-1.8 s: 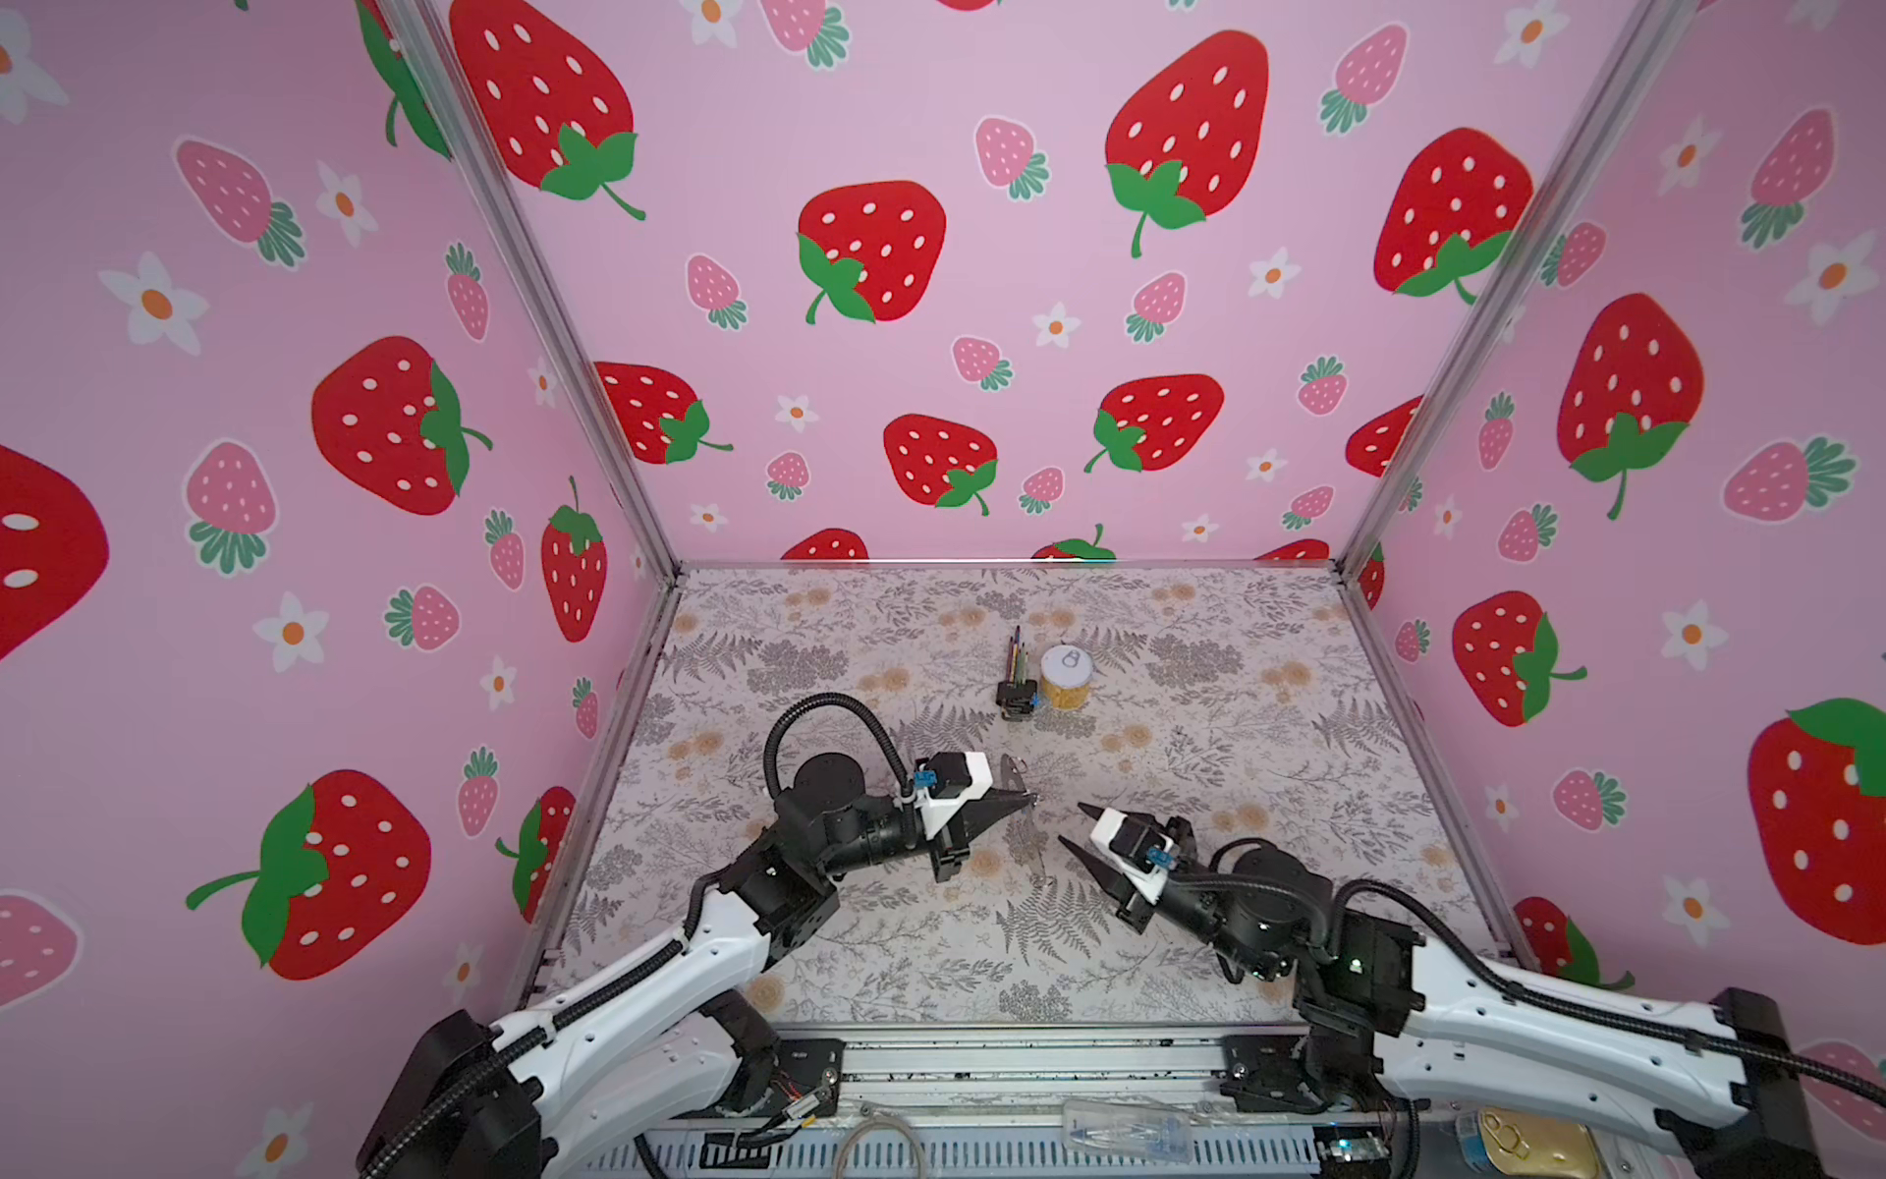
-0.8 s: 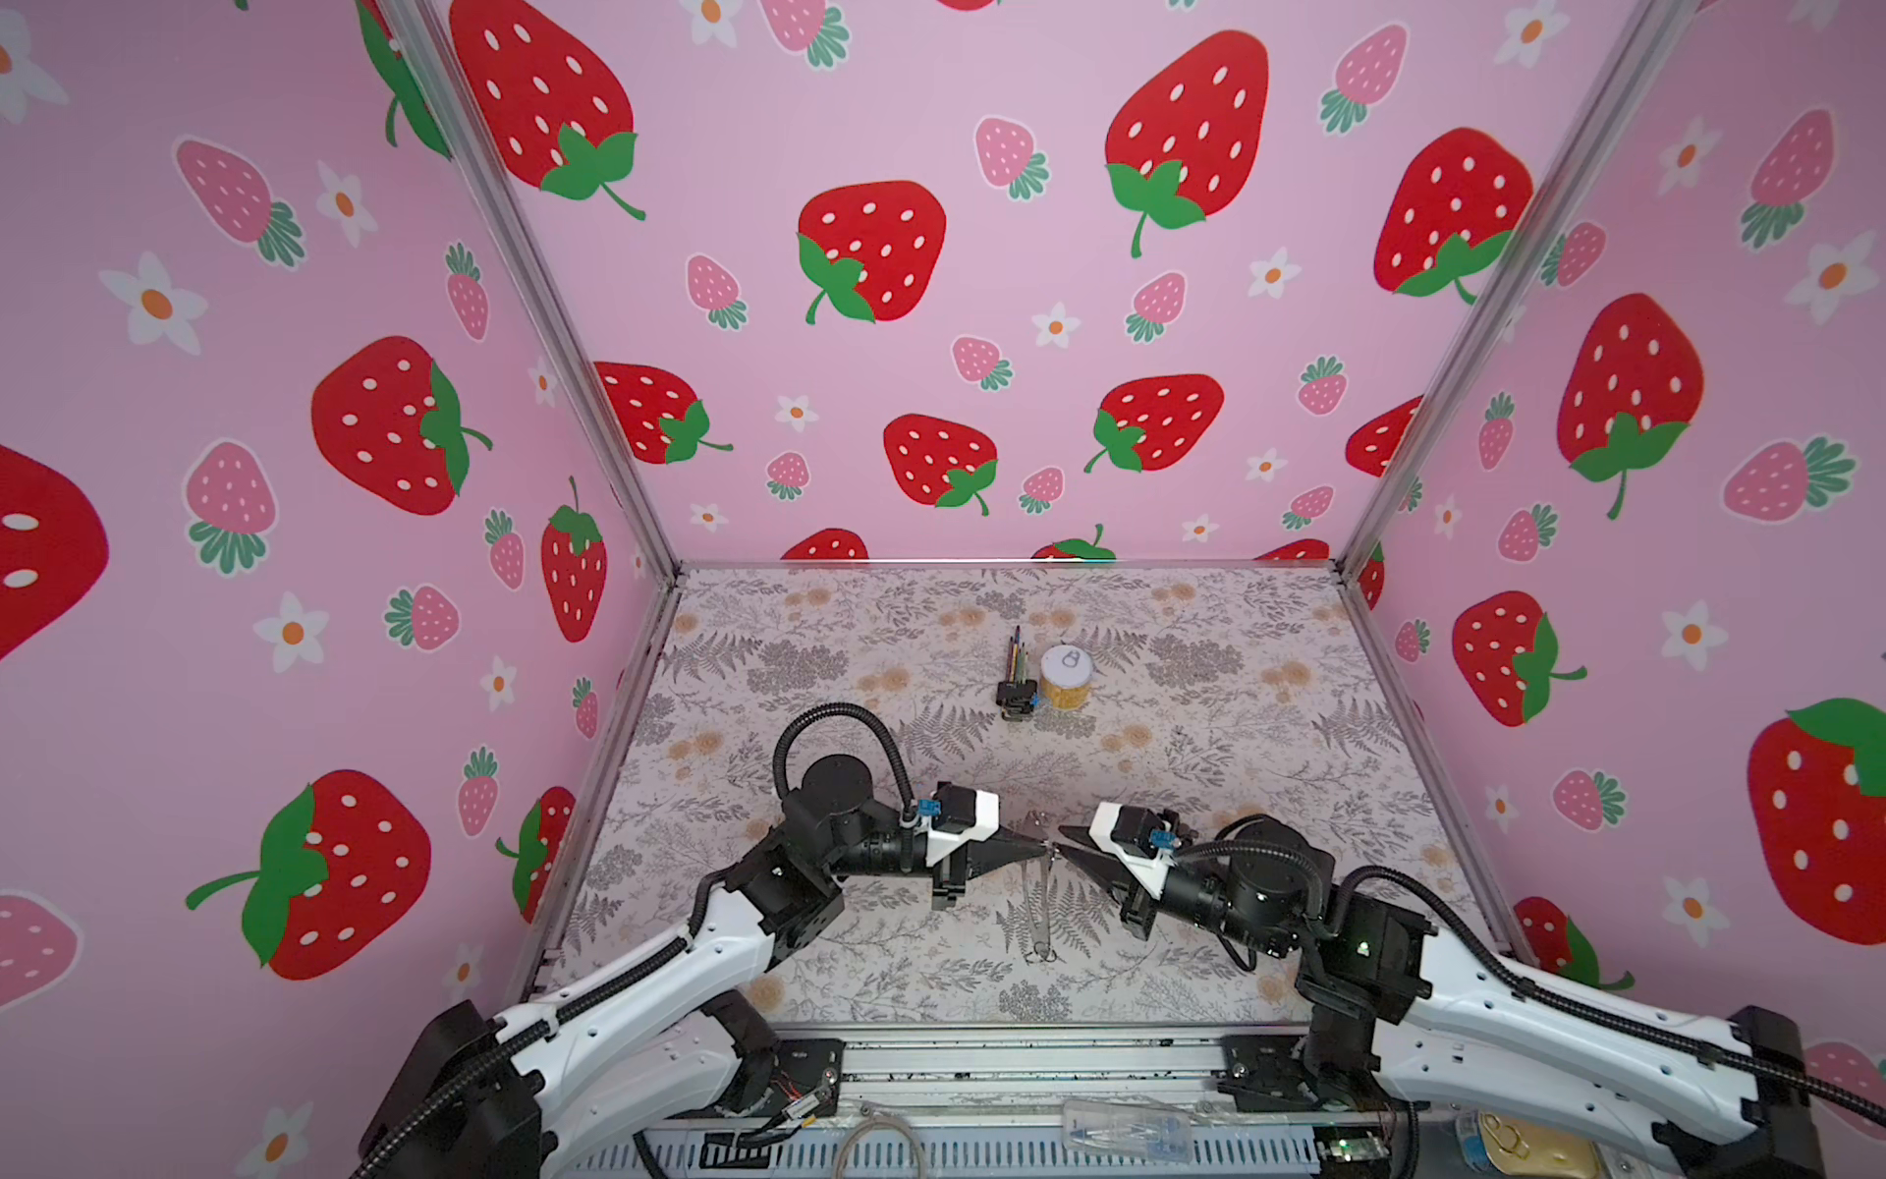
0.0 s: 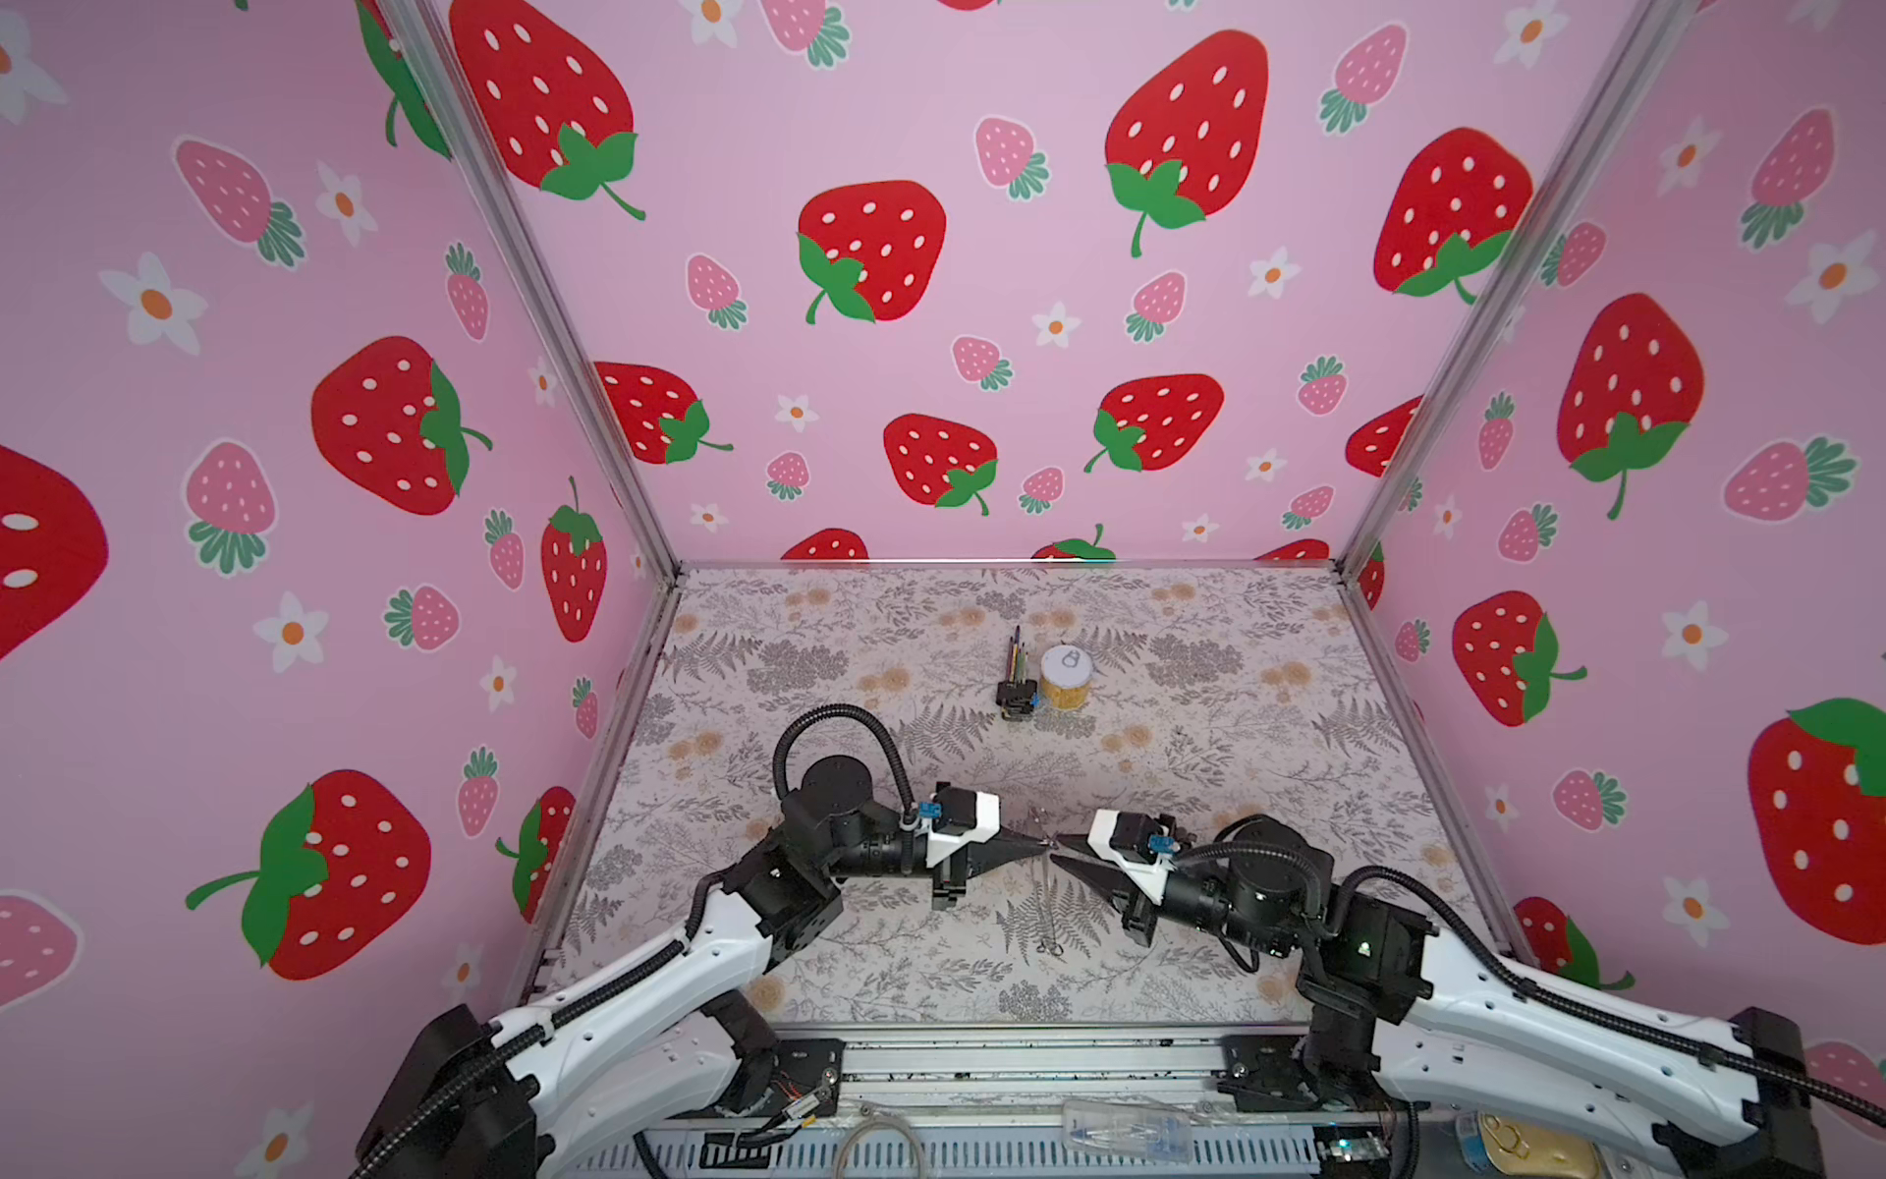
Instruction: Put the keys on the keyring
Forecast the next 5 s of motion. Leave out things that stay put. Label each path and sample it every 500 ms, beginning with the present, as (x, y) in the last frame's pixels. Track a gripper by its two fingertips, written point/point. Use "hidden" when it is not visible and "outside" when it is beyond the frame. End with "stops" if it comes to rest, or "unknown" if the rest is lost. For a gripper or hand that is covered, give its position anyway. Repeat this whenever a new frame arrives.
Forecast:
right gripper: (1055, 837)/(1049, 855) (1049, 840)/(1046, 861) (1052, 847)/(1049, 859) (1054, 851)/(1051, 857) (1046, 851)/(1046, 857) (1045, 860)/(1045, 866) (1043, 870)/(1043, 875) (1043, 867)/(1043, 873) (1043, 865)/(1043, 871) (1082, 834)/(1071, 857) (1094, 814)/(1077, 853)

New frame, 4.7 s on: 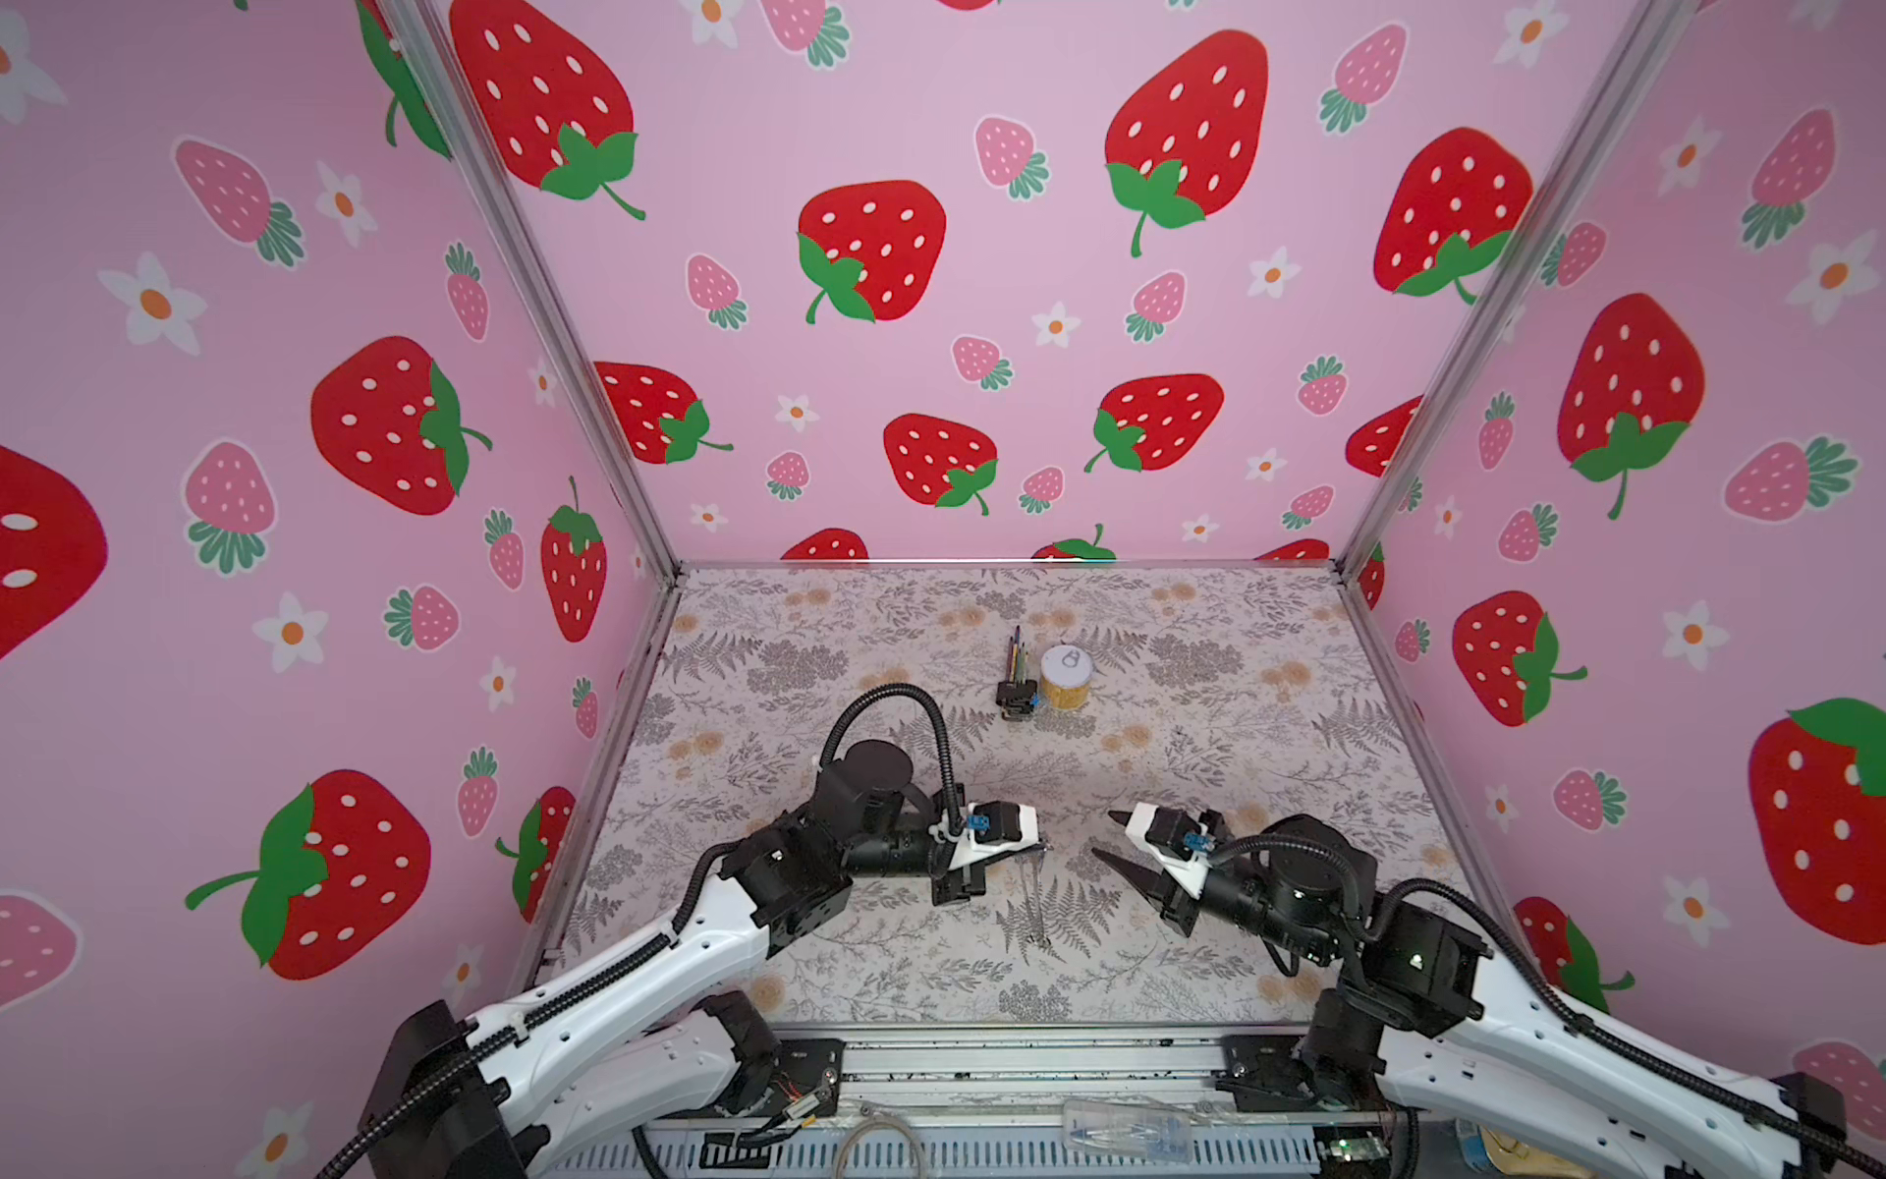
left gripper: (1040, 843)/(1040, 849) (1044, 840)/(1044, 846) (1048, 838)/(1048, 844) (1046, 837)/(1046, 843) (1046, 834)/(1046, 840) (1041, 832)/(1041, 838) (1035, 815)/(1035, 821) (1037, 818)/(1037, 824) (1037, 819)/(1037, 825) (1040, 808)/(1040, 814) (1052, 799)/(1052, 805)
right gripper: (1108, 814)/(1090, 849) (1084, 815)/(1068, 856) (1060, 816)/(1045, 862) (1046, 828)/(1037, 858) (1046, 828)/(1037, 858) (1044, 833)/(1035, 858) (1050, 837)/(1041, 862) (1050, 811)/(1043, 833) (1043, 816)/(1041, 827) (1040, 811)/(1040, 817) (1052, 806)/(1050, 814)

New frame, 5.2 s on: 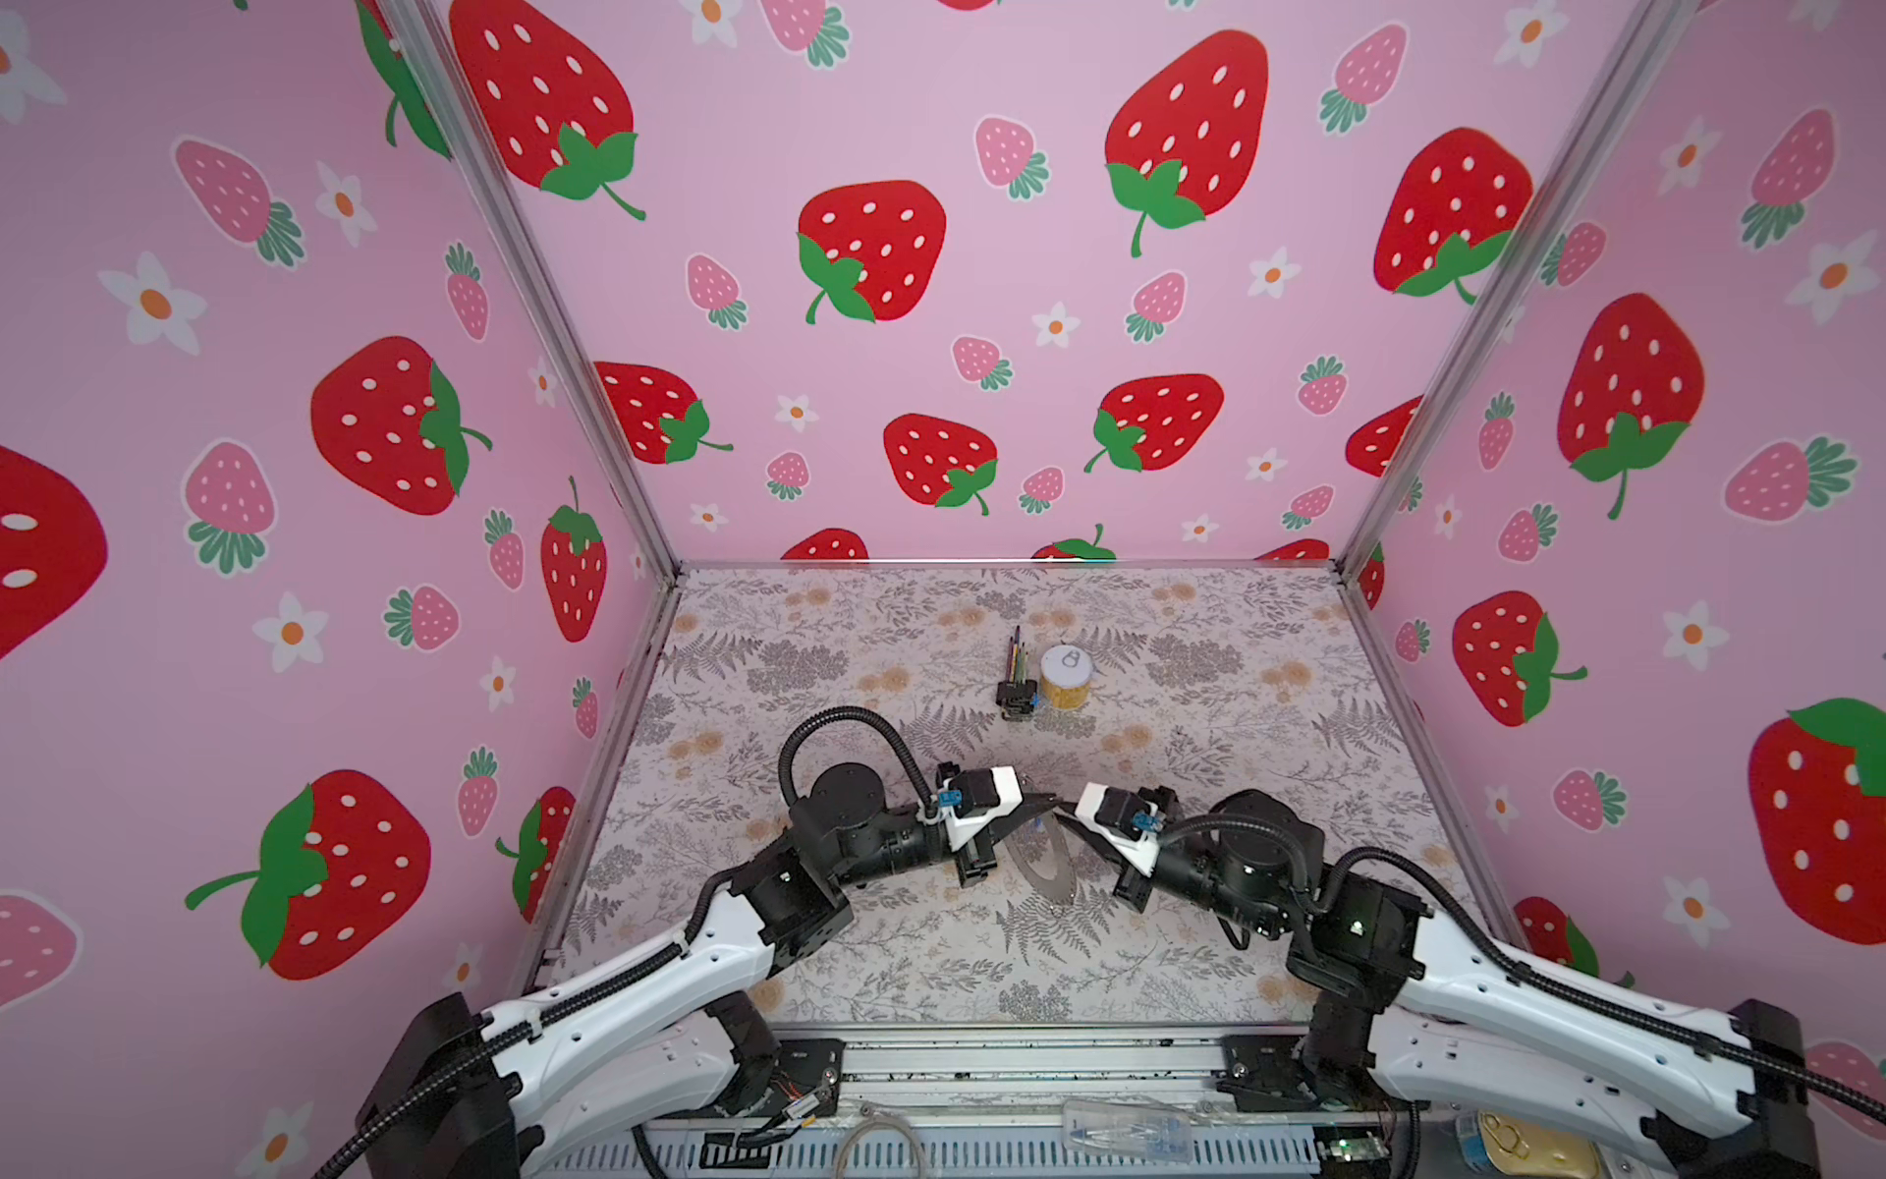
large flat metal keyring: (1040, 840) (1045, 858) (1050, 875) (1050, 883) (1046, 885) (1045, 888) (1040, 890) (1037, 884) (1035, 882) (1034, 880) (1045, 868)
left gripper: (1058, 796)/(1058, 802) (1060, 819)/(1060, 824) (1063, 841)/(1063, 847) (1063, 850)/(1063, 856) (1061, 853)/(1061, 859) (1059, 857)/(1059, 863) (1049, 855)/(1049, 861) (1049, 852)/(1049, 858) (1047, 850)/(1047, 856) (1046, 847)/(1046, 853) (1055, 834)/(1055, 839)
right gripper: (1058, 805)/(1055, 814) (1064, 817)/(1061, 832) (1070, 830)/(1068, 851) (1069, 842)/(1067, 859) (1064, 853)/(1064, 862) (1062, 858)/(1062, 867) (1055, 861)/(1055, 870) (1049, 852)/(1049, 861) (1049, 850)/(1049, 858) (1049, 847)/(1049, 856) (1083, 818)/(1074, 848)

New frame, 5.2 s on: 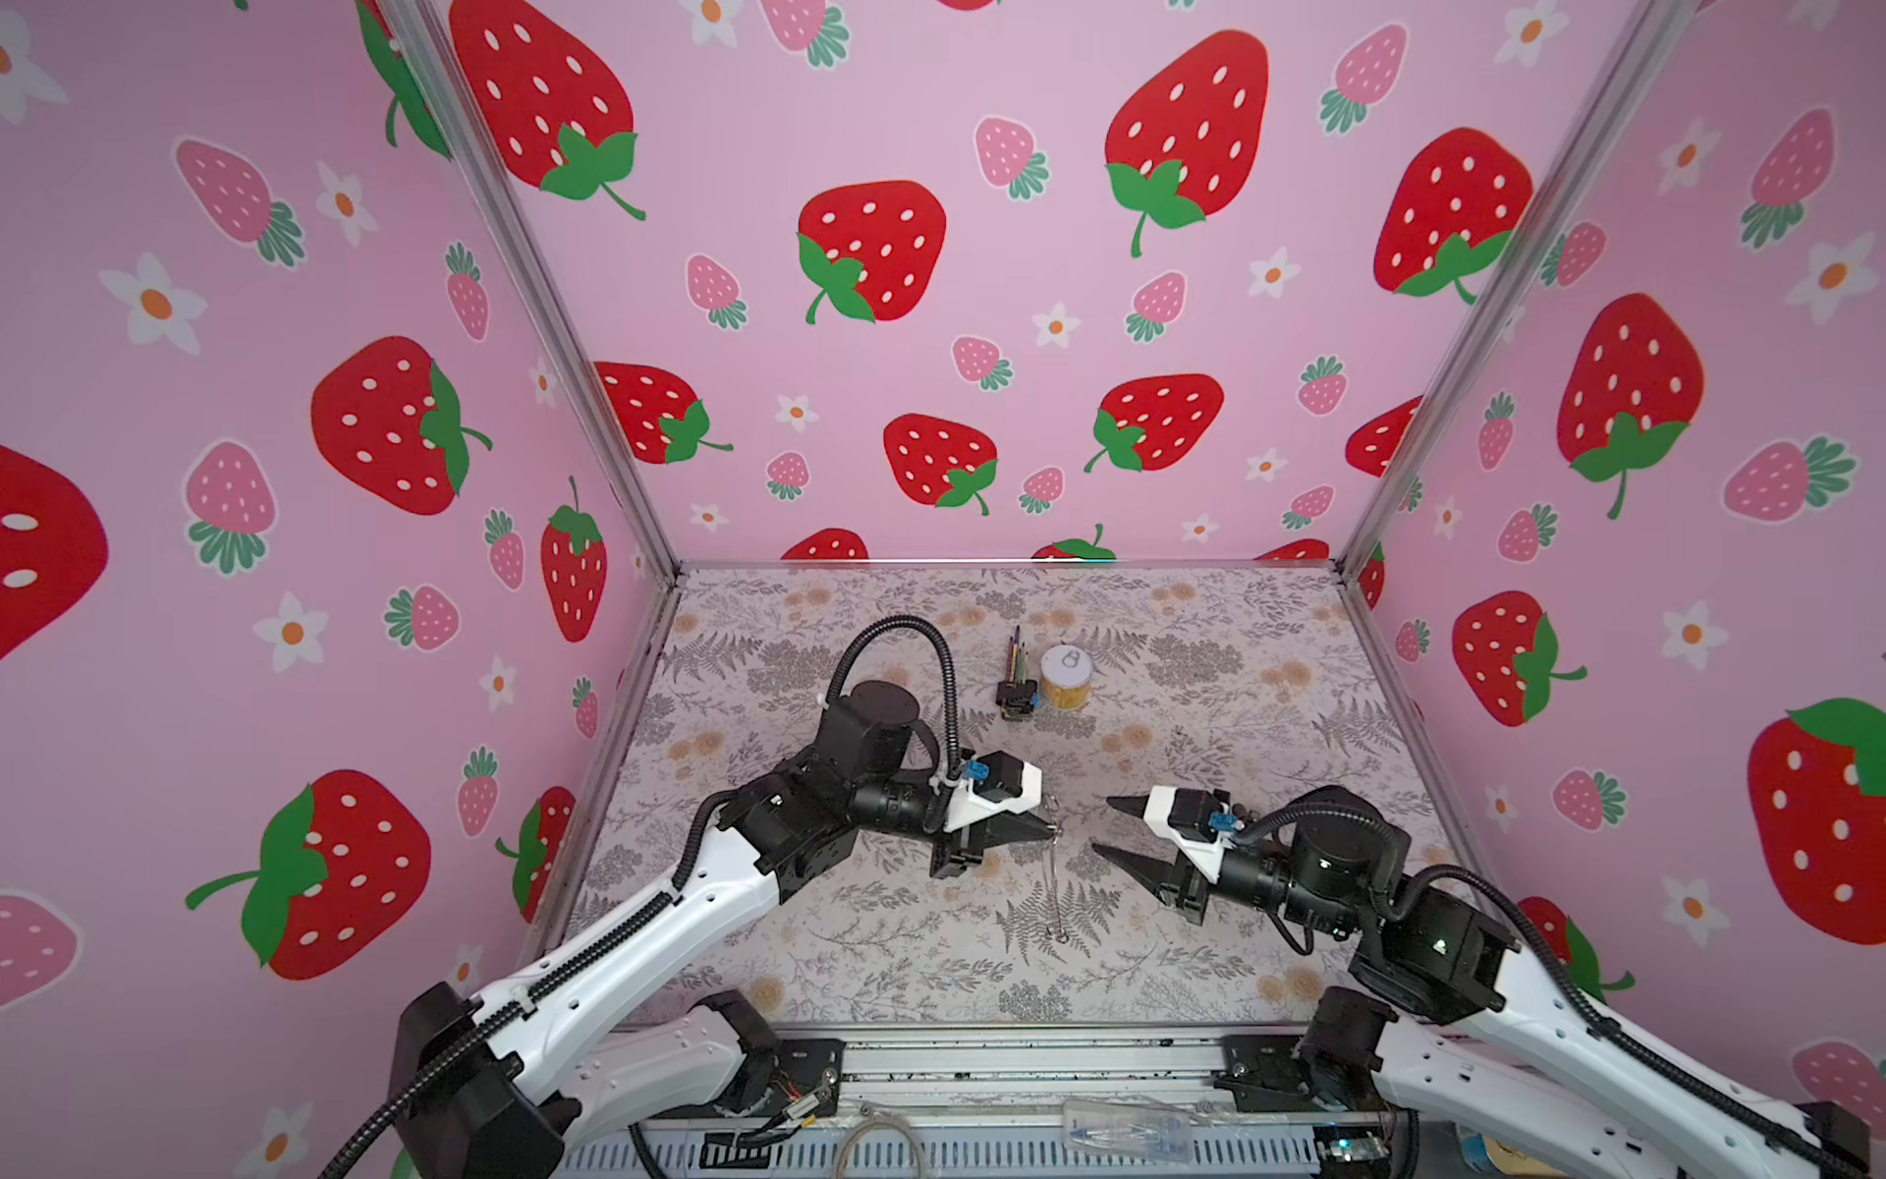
large flat metal keyring: (1052, 861) (1059, 841) (1065, 826) (1069, 830) (1074, 828) (1080, 829) (1070, 845) (1061, 862) (1051, 865) (1040, 846) (1029, 828)
left gripper: (1061, 825)/(1061, 831) (1074, 804)/(1074, 810) (1084, 788)/(1084, 794) (1082, 792)/(1082, 798) (1082, 787)/(1082, 793) (1083, 791)/(1083, 796) (1078, 808)/(1078, 814) (1073, 826)/(1073, 832) (1060, 825)/(1062, 834) (1035, 793)/(1042, 810) (1011, 762)/(1023, 786)
right gripper: (1105, 799)/(1090, 843) (1097, 787)/(1084, 833) (1091, 780)/(1079, 824) (1095, 791)/(1084, 818) (1090, 792)/(1085, 821) (1100, 791)/(1086, 827) (1091, 811)/(1081, 838) (1081, 831)/(1076, 848) (1072, 838)/(1070, 850) (1065, 827)/(1063, 837) (1057, 815)/(1056, 824)

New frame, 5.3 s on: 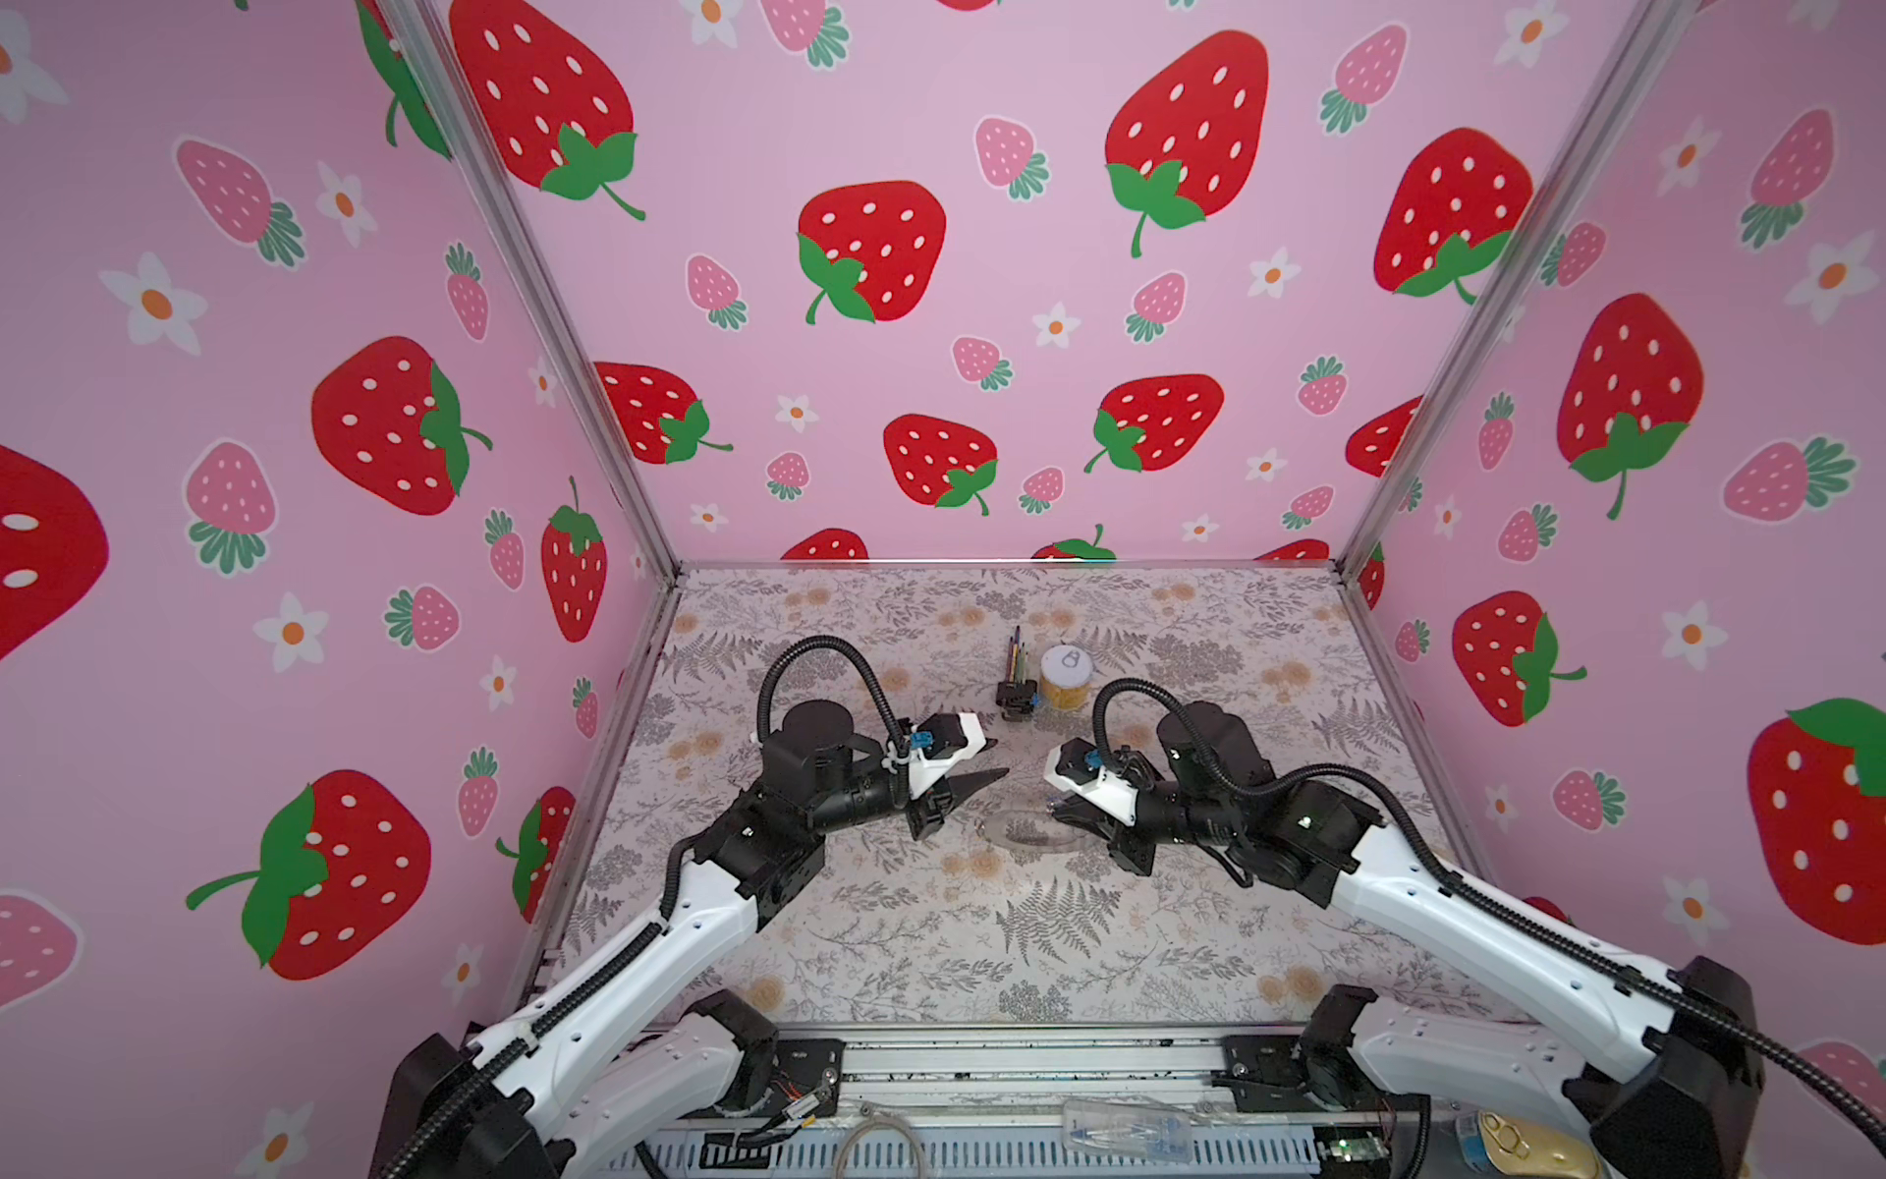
large flat metal keyring: (1023, 816) (1035, 828) (1048, 839) (1055, 853) (1050, 866) (1037, 858) (1047, 855) (1049, 857) (1048, 851) stops
left gripper: (996, 743)/(1011, 772) (1006, 771)/(1018, 801) (1016, 799)/(1024, 829) (1026, 812)/(1031, 843) (1034, 810)/(1037, 841) (1042, 826)/(1047, 852) (1048, 830)/(1049, 843) (1049, 826)/(1049, 832) (1050, 818)/(1050, 824) (1052, 811)/(1052, 816) (1051, 800)/(1051, 806)

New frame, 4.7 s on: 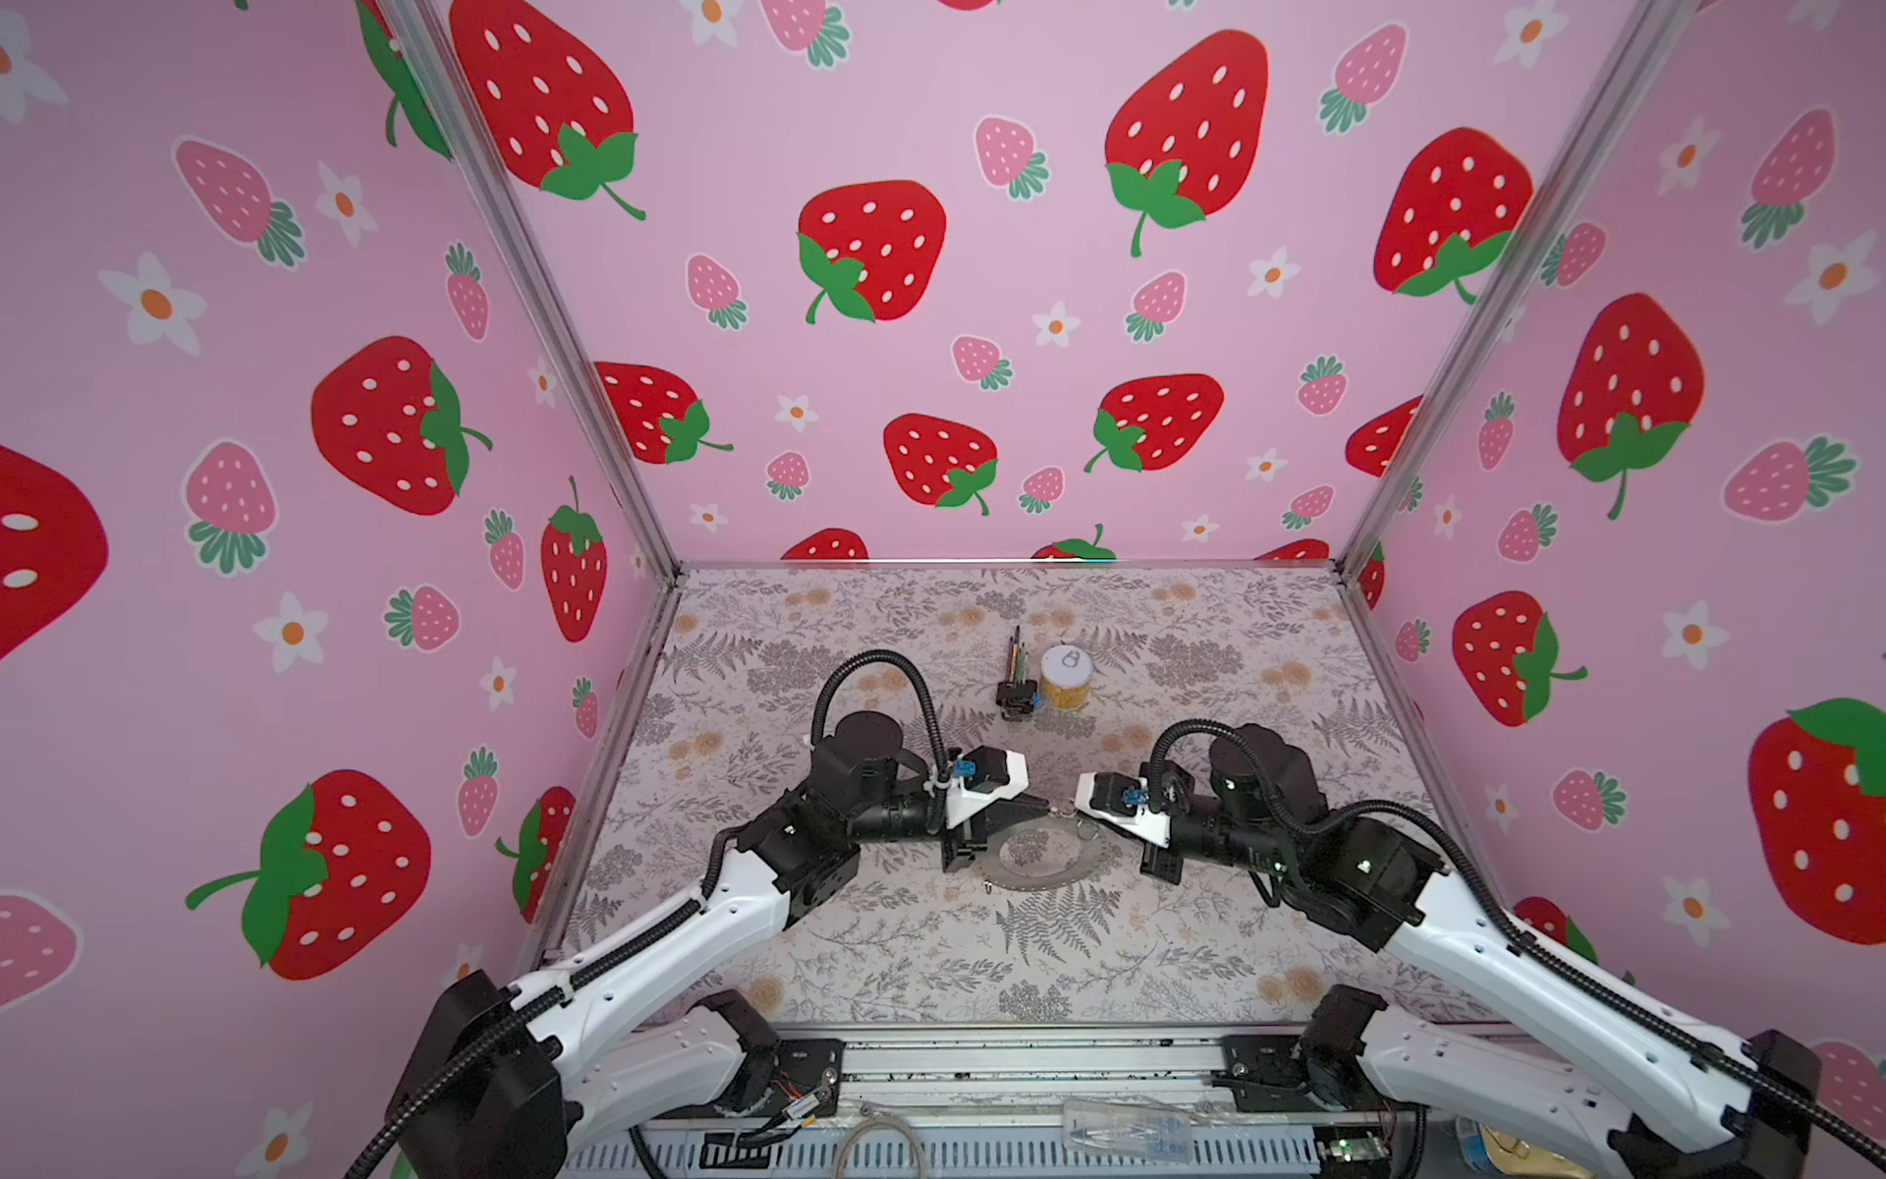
large flat metal keyring: (1043, 846) (1034, 843) (1037, 823) stops

